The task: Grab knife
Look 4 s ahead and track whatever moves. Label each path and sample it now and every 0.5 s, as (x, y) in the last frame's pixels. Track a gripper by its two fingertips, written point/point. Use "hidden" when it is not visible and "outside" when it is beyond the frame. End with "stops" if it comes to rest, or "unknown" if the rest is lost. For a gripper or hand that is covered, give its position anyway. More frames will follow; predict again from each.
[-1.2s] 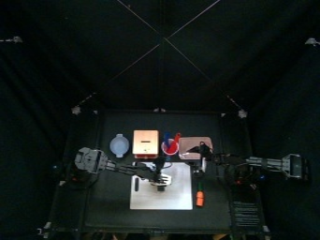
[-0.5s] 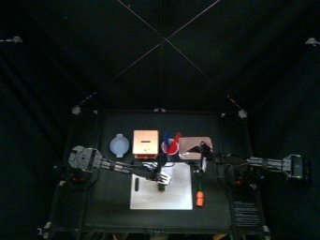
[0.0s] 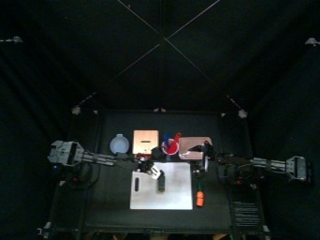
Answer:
robot's left gripper: (157, 167)/(164, 175) (152, 159)/(155, 169) (147, 156)/(147, 168) (144, 156)/(144, 167) (144, 156)/(144, 168) (144, 156)/(143, 168) (142, 153)/(142, 164) (139, 151)/(140, 162) (138, 150)/(139, 161)
robot's right gripper: (187, 162)/(189, 151) (186, 159)/(188, 149) (187, 157)/(192, 149) (185, 157)/(190, 149) (181, 161)/(185, 152) (181, 159)/(186, 151) (183, 148)/(189, 139) (180, 140)/(185, 133) (175, 138)/(180, 132)

